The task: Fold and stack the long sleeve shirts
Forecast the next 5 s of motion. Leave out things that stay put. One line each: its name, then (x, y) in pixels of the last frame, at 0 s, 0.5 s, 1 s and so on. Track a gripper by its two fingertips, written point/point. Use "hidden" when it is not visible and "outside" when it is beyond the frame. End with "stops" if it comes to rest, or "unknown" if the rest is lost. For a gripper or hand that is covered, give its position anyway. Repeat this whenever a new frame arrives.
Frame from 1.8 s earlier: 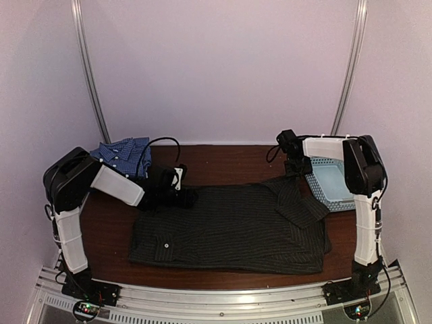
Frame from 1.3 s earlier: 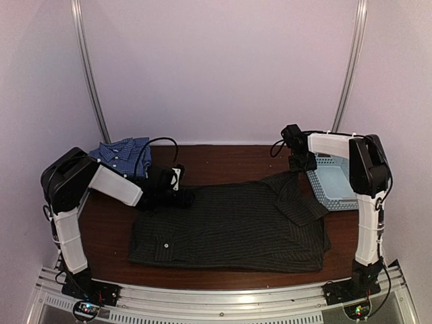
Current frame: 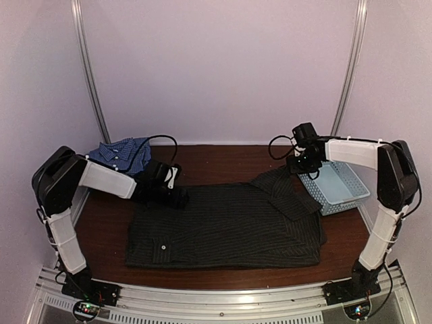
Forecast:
left gripper: (182, 209)/(188, 198) (178, 178)/(184, 168) (169, 170)/(177, 165) (168, 179)/(177, 175) (166, 182)/(175, 178) (160, 184)/(170, 181) (158, 185)/(165, 183) (158, 186)/(162, 185) (155, 182)/(158, 181) (150, 183)/(153, 181) (146, 192)/(149, 191)
right gripper: (290, 169)/(292, 171) (284, 171)/(286, 174) (276, 176)/(279, 179) (280, 175)/(283, 178) (286, 174)/(290, 177) (290, 174)/(293, 177) (290, 175)/(294, 178) (290, 175)/(294, 178) (294, 174)/(297, 177) (300, 178)/(303, 181) (305, 187)/(307, 190)

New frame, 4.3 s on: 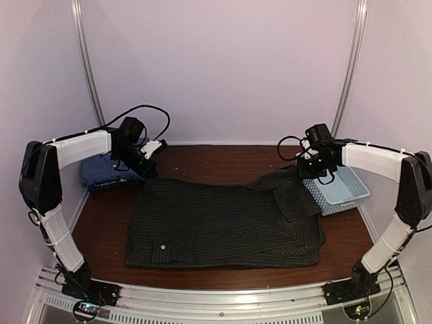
dark pinstriped long sleeve shirt: (227, 221) (226, 227) (224, 232) stops
left gripper: (152, 178)/(155, 177) (148, 188)/(151, 186) (144, 197)/(147, 196) (144, 203)/(147, 202) (144, 210)/(148, 208) (143, 211)/(153, 205) (152, 215)/(162, 210) (153, 230)/(162, 225) (155, 225)/(164, 219) (157, 221)/(166, 214) (158, 221)/(167, 213)
right gripper: (298, 173)/(300, 176) (303, 183)/(305, 186) (308, 192)/(310, 195) (310, 200)/(312, 202) (312, 210)/(314, 212) (314, 217)/(316, 220) (310, 215)/(313, 219) (305, 210)/(309, 217) (308, 208)/(313, 216) (312, 207)/(316, 214) (307, 207)/(312, 214)

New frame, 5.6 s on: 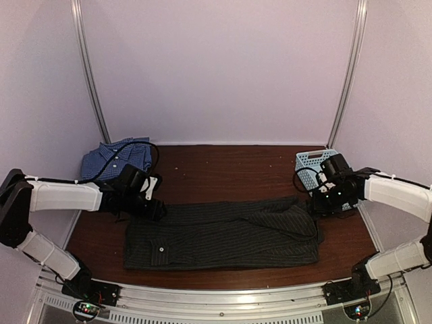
left gripper: (158, 221)/(167, 213) (160, 211)/(168, 203) (158, 211)/(166, 202) (157, 210)/(165, 202) stops
right gripper: (310, 209)/(313, 213) (322, 198)/(323, 201) (339, 180)/(340, 184) (340, 161)/(341, 164) (340, 166)/(340, 169) (341, 200)/(342, 203) (328, 217)/(331, 223) (310, 229)/(314, 237) (292, 239)/(297, 248) (288, 237)/(291, 242) (281, 204)/(283, 208)

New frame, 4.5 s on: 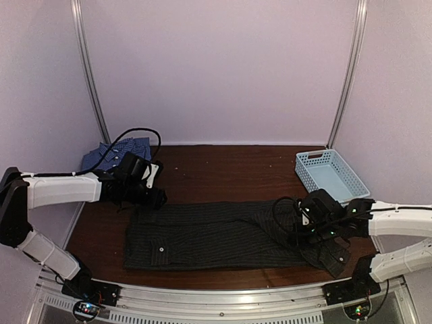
left gripper: (158, 209)/(167, 200) (158, 209)/(167, 199) (158, 207)/(167, 197) (158, 207)/(167, 196) (158, 207)/(167, 196) (158, 207)/(167, 196) (158, 207)/(167, 196) (159, 208)/(168, 198) (162, 209)/(172, 200) (176, 218)/(190, 208) (194, 234)/(211, 226)
right gripper: (288, 237)/(291, 242) (280, 202)/(282, 205) (281, 198)/(283, 203) (282, 211)/(285, 219) (280, 233)/(284, 243) (279, 229)/(283, 235) (273, 222)/(276, 227) (269, 220)/(271, 224) (263, 218)/(264, 220) (264, 223)/(266, 228) (262, 238)/(266, 247)

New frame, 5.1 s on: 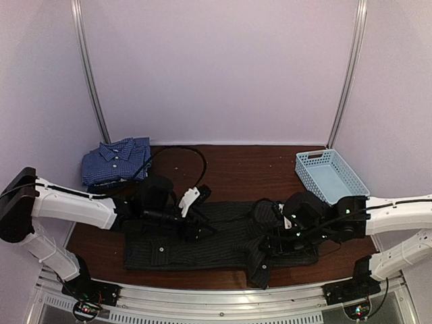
left gripper: (200, 240)/(217, 232) (223, 253)/(239, 246) (237, 261)/(250, 255) (244, 265)/(253, 260) (252, 269)/(256, 266) (260, 279)/(264, 276) (261, 275)/(264, 273) (252, 250)/(255, 247) (243, 231)/(247, 228) (234, 220)/(241, 216) (218, 208)/(229, 199)
right gripper: (260, 243)/(265, 253) (268, 239)/(277, 250) (276, 232)/(285, 243) (284, 223)/(291, 233) (291, 214)/(297, 222) (290, 217)/(296, 226) (290, 220)/(297, 229) (291, 222)/(298, 231) (290, 224)/(298, 234) (281, 237)/(291, 247) (272, 252)/(281, 260)

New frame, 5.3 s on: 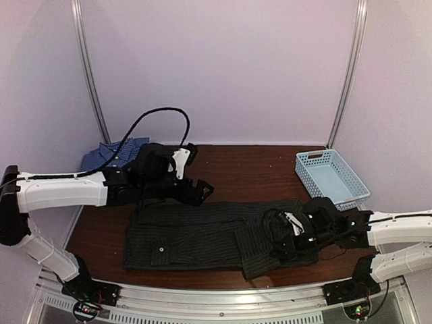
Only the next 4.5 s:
left gripper: (201, 203)/(214, 189) (193, 230)/(208, 216) (197, 246)/(214, 231) (219, 236)/(235, 221) (236, 216)/(243, 208) (238, 202)/(242, 198) (211, 192)/(214, 188) (188, 195)/(191, 191) (178, 207)/(183, 202) (169, 219)/(174, 213)
right gripper: (271, 254)/(278, 259) (251, 222)/(255, 226) (239, 201)/(240, 204) (239, 200)/(240, 203) (239, 204)/(241, 208) (251, 196)/(256, 208) (278, 183)/(282, 191) (271, 202)/(279, 208) (272, 208)/(279, 213) (272, 214)/(280, 218)

